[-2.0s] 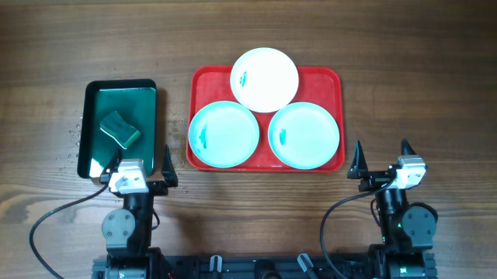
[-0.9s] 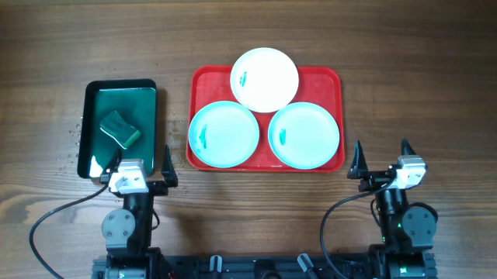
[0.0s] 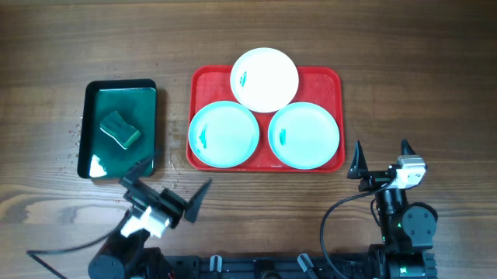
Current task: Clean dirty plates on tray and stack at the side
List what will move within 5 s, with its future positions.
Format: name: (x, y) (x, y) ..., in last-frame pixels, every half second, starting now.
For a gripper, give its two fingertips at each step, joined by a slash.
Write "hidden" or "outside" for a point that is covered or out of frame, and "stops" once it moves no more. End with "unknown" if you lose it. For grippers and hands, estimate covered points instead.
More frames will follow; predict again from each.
robot's left gripper: (164, 146)/(208, 177) (147, 96)/(189, 113) (103, 119)/(136, 95) (106, 144)/(125, 119) (117, 147)/(133, 125) (126, 138)/(130, 132) (107, 126)/(120, 107) (114, 126)/(119, 120) (116, 143)/(136, 118) (124, 134)/(139, 113) (114, 117)/(115, 116)

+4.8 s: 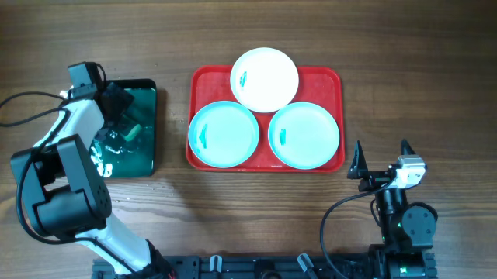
green sponge: (124, 126) (126, 128) (128, 126) (129, 124) (127, 127) (109, 107) (150, 107) (190, 106) (206, 117) (217, 130) (221, 134)
robot's left gripper: (104, 127)/(124, 101) (109, 141)/(129, 115) (140, 129)/(141, 128) (113, 133)/(132, 108) (126, 125)/(126, 125) (102, 100)/(102, 100) (118, 116)/(118, 116) (177, 93)/(177, 93) (216, 127)/(235, 122) (137, 91)/(172, 70) (124, 101)/(157, 78)
robot's right gripper: (358, 141)/(401, 140) (358, 141)/(401, 140) (358, 141)/(401, 140) (358, 141)/(401, 140) (358, 141)/(401, 140) (358, 141)/(401, 140) (358, 141)/(401, 140) (358, 141)/(401, 140) (358, 141)/(401, 140) (359, 141)/(402, 140) (387, 165)/(431, 135)

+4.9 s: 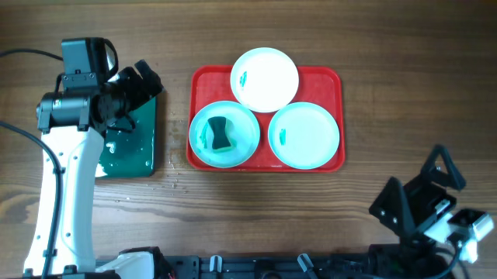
robot's left gripper: (124, 101)/(157, 78) (124, 103)/(158, 80) (124, 104)/(158, 80) (124, 104)/(158, 80) (124, 104)/(158, 80) (132, 109)/(165, 86) (163, 115)/(187, 102) (203, 119)/(211, 115) (211, 136)/(224, 132) (214, 132)/(215, 132) (196, 128)/(196, 128)
robot's right gripper: (395, 176)/(438, 146) (325, 78)/(361, 68) (249, 83)/(285, 79) (249, 103)/(264, 100) (249, 123)/(261, 120) (252, 123)/(257, 122) (257, 123)/(257, 123) stops

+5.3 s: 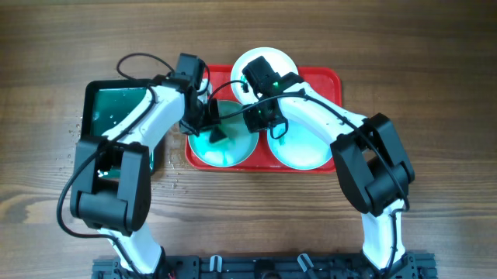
green sponge: (217, 129) (204, 126) (178, 121) (126, 112) stops
light blue plate: (223, 133) (223, 133) (226, 123) (237, 90) (231, 88) (223, 88) (250, 57) (381, 58) (391, 73) (384, 82) (384, 82)
robot's left gripper: (216, 126)/(216, 126) (203, 138)/(203, 138) (183, 110)/(183, 110) (119, 110)/(120, 110) stops
robot's right gripper: (256, 124)/(257, 124) (256, 125)/(256, 125) (253, 114)/(253, 114) (266, 72)/(266, 72) (233, 69)/(233, 69) (231, 70)/(231, 70) (279, 42)/(279, 42) (423, 67)/(423, 67) (422, 85)/(424, 87) (369, 66)/(383, 72) (309, 75)/(331, 79)

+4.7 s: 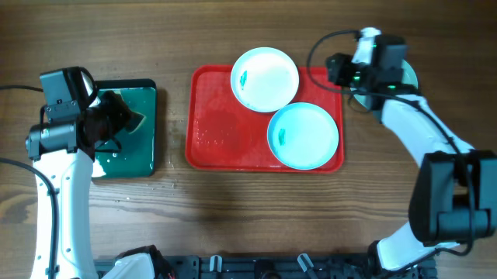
green sponge: (125, 114) (128, 112) (129, 110) (131, 108) (133, 107) (144, 106) (189, 111) (234, 115) (219, 115) (230, 124) (190, 115)
white plate: (264, 80) (264, 80) (264, 80) (256, 87) (246, 96) (237, 104) (237, 111) (236, 118) (235, 119) (235, 119) (241, 108)
robot's left gripper: (123, 111)/(123, 111) (123, 111)/(123, 110) (124, 109)/(124, 108) (124, 108)/(124, 108) (124, 109)/(124, 109) (137, 103)/(137, 103) (203, 94)/(203, 94) (231, 111)/(231, 111) (205, 115)/(205, 115) (228, 122)/(228, 122) (201, 118)/(201, 118)
robot's right gripper: (325, 61)/(341, 64) (309, 67)/(337, 70) (288, 69)/(306, 69) (289, 70)/(300, 70) (281, 79)/(283, 79) (267, 101)/(267, 101) (267, 110)/(269, 109) (266, 112)/(267, 112) stops

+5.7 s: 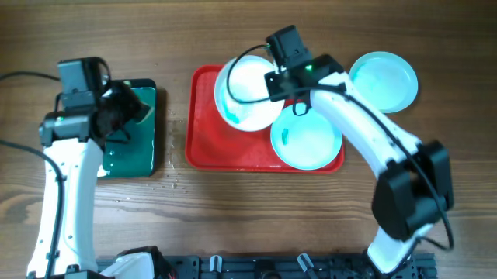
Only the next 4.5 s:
white plate: (249, 93) (228, 80) (228, 73) (330, 44) (385, 78) stops
robot's right gripper: (282, 79)/(282, 79) (238, 59)/(238, 59) (237, 57)/(237, 57) (370, 45)/(370, 45) (419, 77)/(425, 81) (346, 92)/(358, 98) (327, 122)/(345, 122) (329, 130)/(344, 130) stops

